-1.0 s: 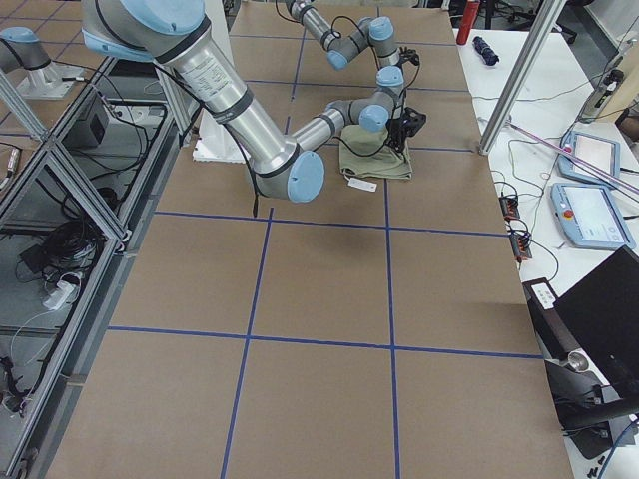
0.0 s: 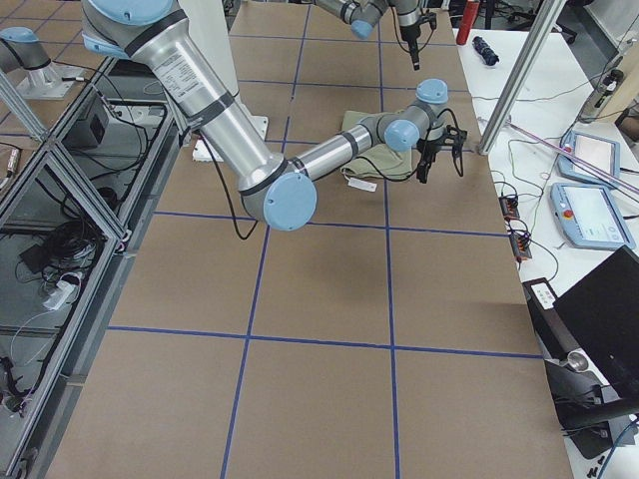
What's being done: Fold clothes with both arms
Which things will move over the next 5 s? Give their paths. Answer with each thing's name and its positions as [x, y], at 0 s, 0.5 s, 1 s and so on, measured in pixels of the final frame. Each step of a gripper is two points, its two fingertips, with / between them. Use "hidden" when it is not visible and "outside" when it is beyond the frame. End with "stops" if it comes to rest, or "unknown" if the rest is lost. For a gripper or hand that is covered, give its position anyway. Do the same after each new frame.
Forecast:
robot's left gripper: [414, 56]/[415, 66] [409, 6]/[405, 18] outside outside outside stops
robot's right gripper: [431, 165]/[424, 185] [423, 210]/[427, 235] [385, 277]/[396, 311] [366, 302]/[374, 339] [347, 323]/[346, 360] [355, 319]/[351, 356] [362, 299]/[359, 335] [360, 296]/[357, 332] [351, 301]/[350, 336] stops

